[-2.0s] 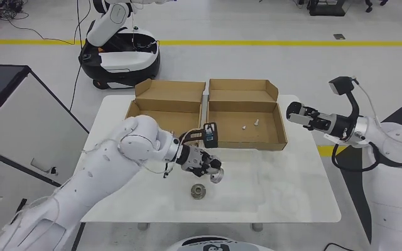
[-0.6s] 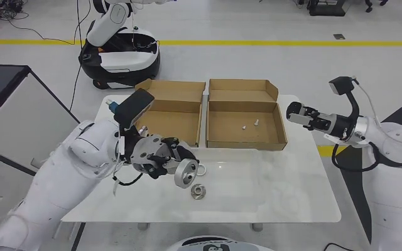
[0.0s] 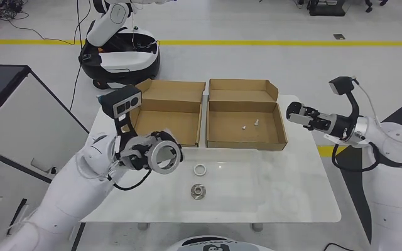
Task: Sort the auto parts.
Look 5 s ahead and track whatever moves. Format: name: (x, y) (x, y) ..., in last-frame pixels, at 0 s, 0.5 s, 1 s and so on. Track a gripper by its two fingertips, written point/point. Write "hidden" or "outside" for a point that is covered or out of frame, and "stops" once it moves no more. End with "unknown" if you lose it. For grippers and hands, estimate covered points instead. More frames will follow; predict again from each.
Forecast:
silver metal ring: (165, 157) (145, 150) (143, 147) (154, 145) (142, 138) (138, 139) (133, 140) (130, 138) (132, 136) (146, 128) (185, 119)
robot's left gripper: (180, 148)/(179, 149) (147, 137)/(146, 138) (167, 139)/(166, 140) (160, 136)/(159, 137) (131, 122)/(129, 123) (165, 134)/(164, 135) (146, 131)/(145, 132) (147, 131)/(145, 132) (147, 131)/(145, 132) (162, 121)/(161, 121) (195, 114)/(195, 115)

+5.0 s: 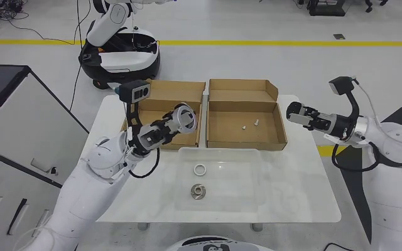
silver metal ring: (185, 119) (198, 80) (205, 95) (208, 96) (205, 100) (196, 111) (187, 121) (181, 128) stops
robot's left gripper: (195, 114)/(195, 115) (203, 77)/(203, 77) (206, 94)/(206, 94) (207, 92)/(207, 92) (201, 101)/(201, 101) (182, 109)/(182, 110) (182, 123)/(183, 123) (177, 128)/(177, 129) (177, 129)/(179, 129) (168, 121)/(188, 130) (175, 112)/(200, 123)

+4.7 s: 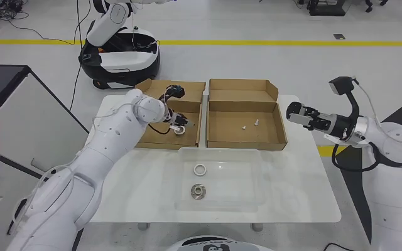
robot's left gripper: (169, 116)/(194, 126) (181, 115)/(206, 128) (185, 118)/(210, 132) (178, 120)/(202, 146) (189, 134)/(210, 166) (195, 140)/(210, 176) (202, 150)/(209, 191) (202, 160)/(202, 201) (201, 162)/(201, 202) (198, 176)/(198, 199) (198, 180)/(199, 199)

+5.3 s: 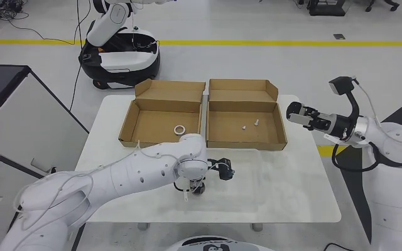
robot's left gripper: (197, 179)/(197, 194) (201, 178)/(201, 193) (197, 176)/(198, 193) (198, 184)/(198, 188) (204, 185)/(204, 189) (205, 182)/(205, 192) (205, 179)/(205, 195) (205, 179)/(205, 197) (205, 179)/(205, 196) (205, 176)/(206, 191) (205, 176)/(205, 193)

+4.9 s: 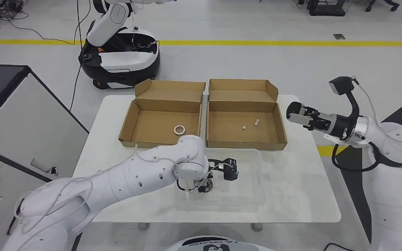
metal flange with bolt holes: (205, 185) (205, 185) (205, 185) (205, 185) (205, 185) (205, 185) (206, 185) (206, 181) (205, 176) (208, 170) (206, 167)
robot's left gripper: (205, 176)/(205, 193) (205, 177)/(205, 193) (206, 177)/(206, 193) (205, 177)/(206, 193) (205, 175)/(205, 194) (204, 178)/(205, 192) (206, 181)/(206, 187) (208, 179)/(208, 186) (205, 170)/(205, 177) (210, 167)/(210, 174) (207, 164)/(207, 171)

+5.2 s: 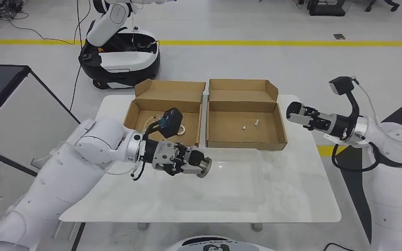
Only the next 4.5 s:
metal flange with bolt holes: (204, 167) (188, 155) (185, 151) (167, 151) (129, 140) (106, 130) (88, 124) (108, 128) (120, 129) (120, 128)
robot's left gripper: (204, 162)/(203, 169) (192, 147)/(186, 155) (188, 143)/(182, 151) (173, 143)/(162, 150) (138, 130)/(121, 138) (134, 125)/(115, 132) (95, 115)/(73, 121) (130, 124)/(114, 129) (113, 118)/(94, 123) (113, 117)/(95, 123)

